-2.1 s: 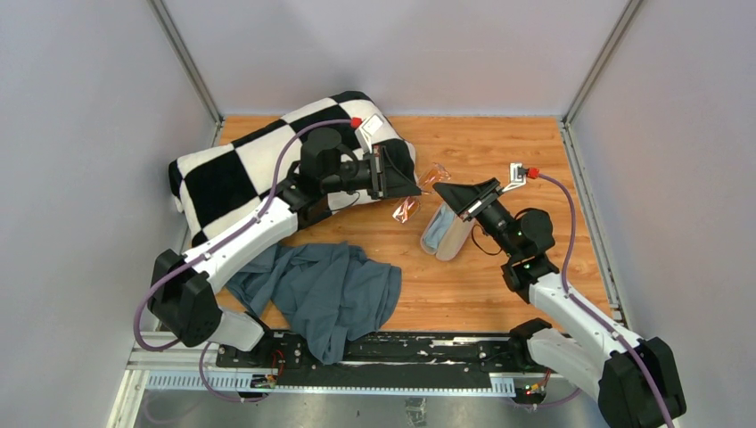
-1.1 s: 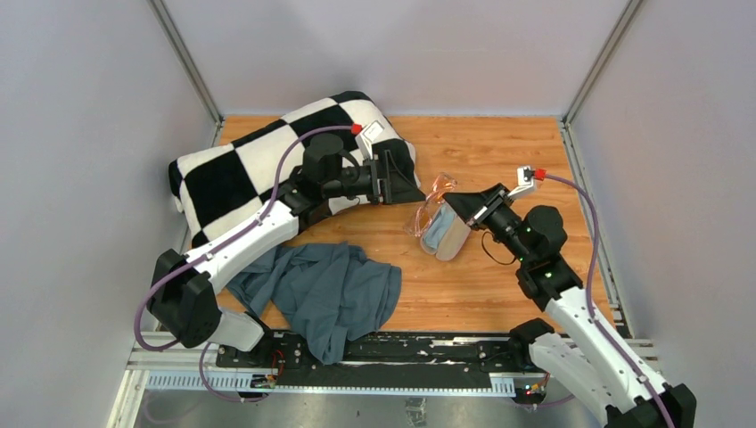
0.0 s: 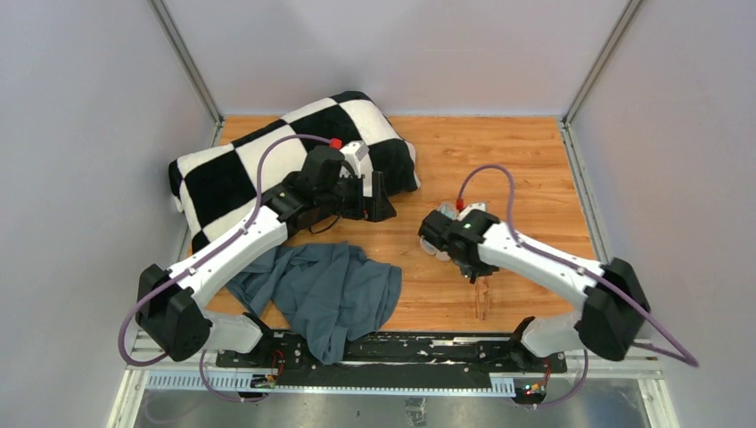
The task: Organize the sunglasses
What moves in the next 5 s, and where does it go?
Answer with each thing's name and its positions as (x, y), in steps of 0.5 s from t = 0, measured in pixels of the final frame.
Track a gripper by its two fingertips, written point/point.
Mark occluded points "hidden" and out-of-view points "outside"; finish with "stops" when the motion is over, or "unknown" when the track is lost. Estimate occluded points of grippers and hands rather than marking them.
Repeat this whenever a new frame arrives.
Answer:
translucent orange sunglasses: (481, 297) (468, 293) (456, 290) (443, 286) (443, 286) (443, 286) (442, 288) (440, 290) stops
robot's right gripper: (487, 271)/(487, 271) (451, 268)/(451, 268) (422, 277)/(436, 274) (440, 276)/(448, 275) (445, 287)/(446, 287) (440, 283)/(447, 282) (444, 288)/(449, 287) (442, 292)/(443, 292) (431, 301)/(435, 300) (430, 281)/(450, 274) (429, 293)/(445, 287)

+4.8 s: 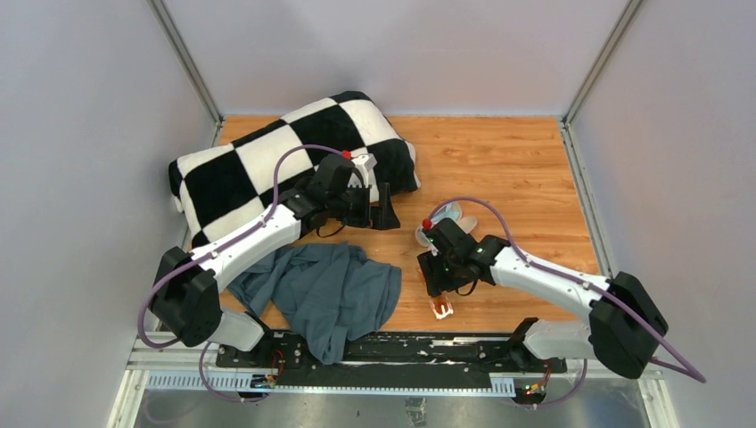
translucent orange sunglasses: (437, 293) (436, 291) (438, 288) (458, 279) (477, 270) (473, 260) (469, 251) (455, 238) stops
robot's left gripper: (372, 221)/(399, 224) (372, 221)/(399, 224) (372, 221)/(400, 223) (386, 231)/(413, 235) (409, 209)/(432, 213) (420, 223)/(425, 223) (425, 238)/(429, 239) (422, 245)/(430, 245) (421, 244)/(429, 244) (419, 221)/(427, 221) (420, 238)/(429, 239)
robot's right gripper: (429, 292)/(447, 284) (428, 291)/(439, 286) (430, 284)/(438, 282) (458, 273)/(466, 272) (473, 268)/(481, 268) (476, 263)/(484, 263) (467, 248)/(475, 248) (445, 227)/(452, 228) (447, 222)/(454, 225) (459, 222)/(466, 226) (458, 224)/(464, 228)

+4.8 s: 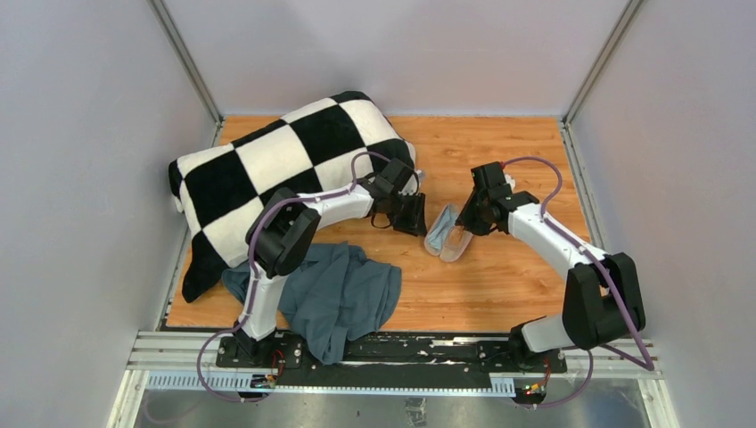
translucent orange sunglasses: (457, 233) (454, 233) (447, 233) (443, 231) (440, 229) stops
robot's left gripper: (418, 234)/(427, 235) (419, 243)/(428, 243) (418, 244)/(427, 245) (418, 245)/(426, 245) (414, 246)/(423, 247) (397, 241)/(406, 241) (416, 227)/(422, 226) (421, 229)/(422, 228) stops
robot's right gripper: (458, 223)/(465, 227) (451, 229)/(458, 232) (443, 229)/(449, 233) (440, 227)/(446, 230) (434, 226)/(441, 229) (431, 223)/(438, 225) stops

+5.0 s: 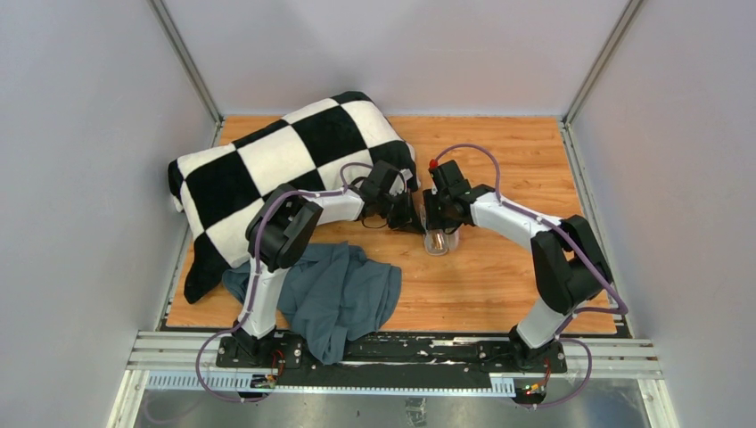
robot's right gripper: (427, 227)/(437, 226) (426, 229)/(437, 228) (426, 232)/(440, 230) (427, 227)/(442, 226) (426, 223)/(440, 222) (423, 205)/(434, 204) (420, 201)/(426, 201) stops

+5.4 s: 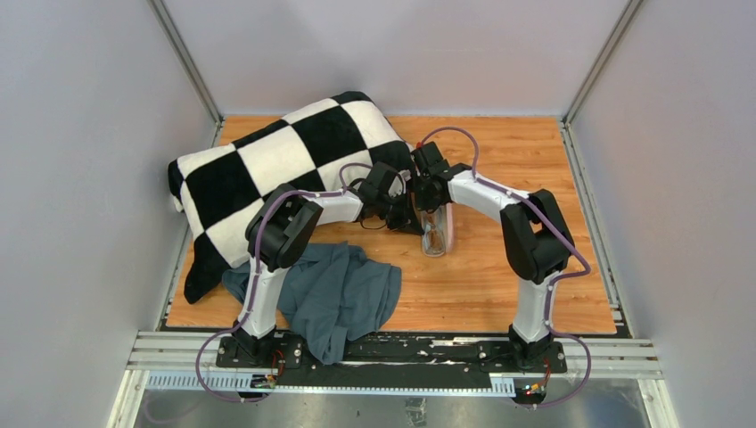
pink glasses case: (437, 228) (437, 228) (437, 228) (437, 228) (437, 228) (436, 226) (432, 231) (429, 231) (427, 229) (421, 229) (418, 229)
robot's left gripper: (422, 232)/(422, 232) (422, 232)/(422, 232) (422, 232)/(422, 232) (422, 232)/(422, 232) (423, 232)/(423, 232) (422, 233)/(422, 233) (422, 232)/(422, 232) (414, 232)/(416, 231) (406, 221)/(417, 221) (390, 219)/(402, 221) (339, 211)/(358, 217)
robot's right gripper: (419, 208)/(420, 208) (423, 212)/(424, 211) (425, 193)/(431, 192) (453, 216)/(462, 217) (447, 216)/(452, 217) (439, 212)/(442, 213) (431, 223)/(434, 224) (427, 223)/(430, 224) (428, 222)/(431, 223) (448, 212)/(467, 214) (507, 216)/(537, 222)

